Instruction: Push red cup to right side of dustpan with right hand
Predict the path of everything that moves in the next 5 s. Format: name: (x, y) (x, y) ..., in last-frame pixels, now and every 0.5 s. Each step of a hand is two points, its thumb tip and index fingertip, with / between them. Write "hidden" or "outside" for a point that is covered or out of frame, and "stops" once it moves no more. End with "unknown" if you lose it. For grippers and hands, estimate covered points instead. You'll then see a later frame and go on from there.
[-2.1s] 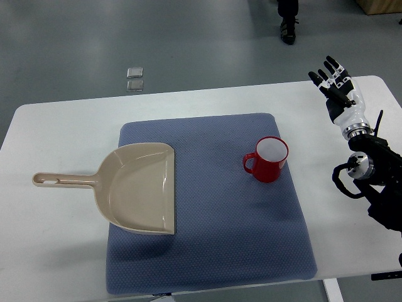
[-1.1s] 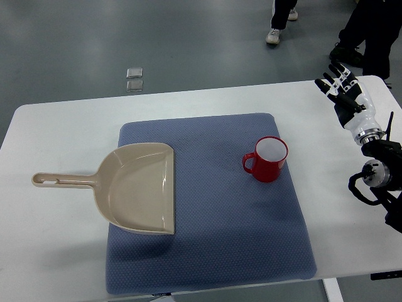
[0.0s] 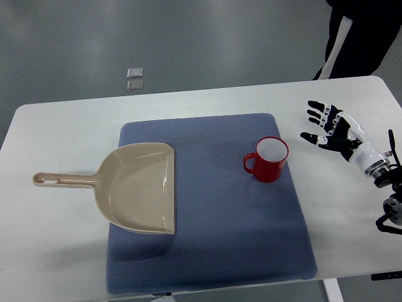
right robot hand: (301, 135)/(308, 103) (295, 146)/(300, 114) (286, 150)/(291, 118) (279, 150)/(285, 117) (276, 149)/(284, 114) (271, 152)/(279, 116) (264, 159)/(271, 121) (262, 161)/(269, 122) (257, 165)/(264, 126) (251, 169)/(258, 131) (247, 172)/(254, 134)

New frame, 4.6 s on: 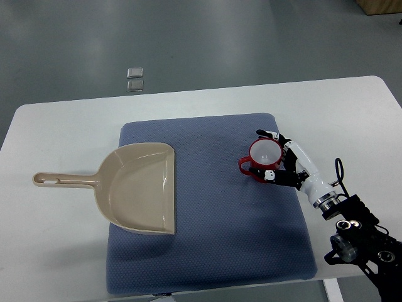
red cup: (264, 161) (262, 162) (263, 161) (264, 161) (258, 163) (248, 165) (239, 167) (233, 170) (228, 172) (227, 172) (222, 172)
right robot hand: (249, 170)/(257, 131) (246, 173)/(254, 135) (245, 170)/(254, 133) (245, 166)/(254, 131) (239, 167)/(249, 132) (229, 170)/(239, 134) (221, 171)/(231, 136) (214, 176)/(224, 140) (210, 182)/(219, 146) (208, 181)/(217, 145) (204, 179)/(213, 141)

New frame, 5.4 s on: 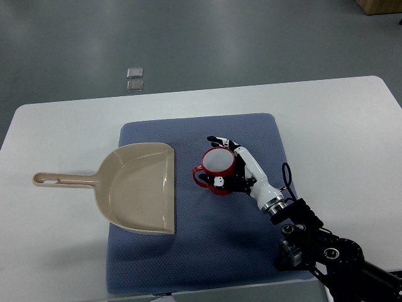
red cup: (217, 171) (203, 181) (194, 190) (188, 195) stops
right robot hand: (199, 176)/(207, 138) (187, 192)/(191, 151) (179, 203)/(179, 161) (174, 209)/(173, 167) (172, 210)/(171, 167) (171, 207)/(170, 164) (171, 202)/(170, 158) (177, 178)/(180, 136) (201, 133)/(209, 95) (232, 119)/(239, 85) (262, 106)/(270, 75)

